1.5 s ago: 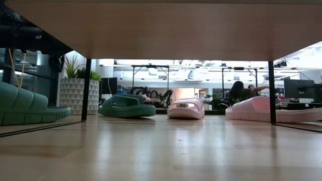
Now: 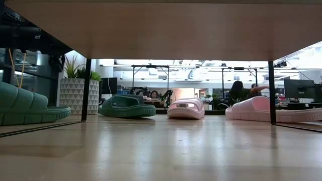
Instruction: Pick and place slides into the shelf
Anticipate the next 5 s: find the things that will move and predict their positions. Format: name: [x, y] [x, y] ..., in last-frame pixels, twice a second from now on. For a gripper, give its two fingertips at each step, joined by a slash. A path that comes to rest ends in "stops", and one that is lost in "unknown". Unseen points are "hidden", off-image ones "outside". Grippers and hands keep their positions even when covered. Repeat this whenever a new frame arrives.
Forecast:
pink slide sandal: [186, 109] [186, 109] [186, 109] [186, 109] [186, 109] [186, 109] [186, 109] [186, 109] [187, 105] [189, 87] [191, 66]
right gripper: outside outside outside [194, 75]/[196, 81] [188, 81]/[191, 87] [189, 89]/[193, 94] [192, 97]/[196, 101] [192, 99]/[195, 101] [192, 96]/[194, 98] [192, 77]/[195, 78] [193, 53]/[196, 54]

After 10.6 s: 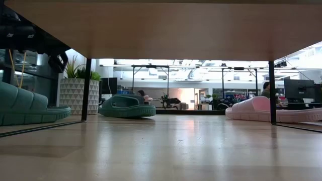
right gripper: outside outside [259, 84]/[264, 89] outside outside [251, 78]/[257, 84] [254, 85]/[260, 91] [254, 92]/[261, 98] [251, 95]/[256, 99] [253, 91]/[255, 93] outside

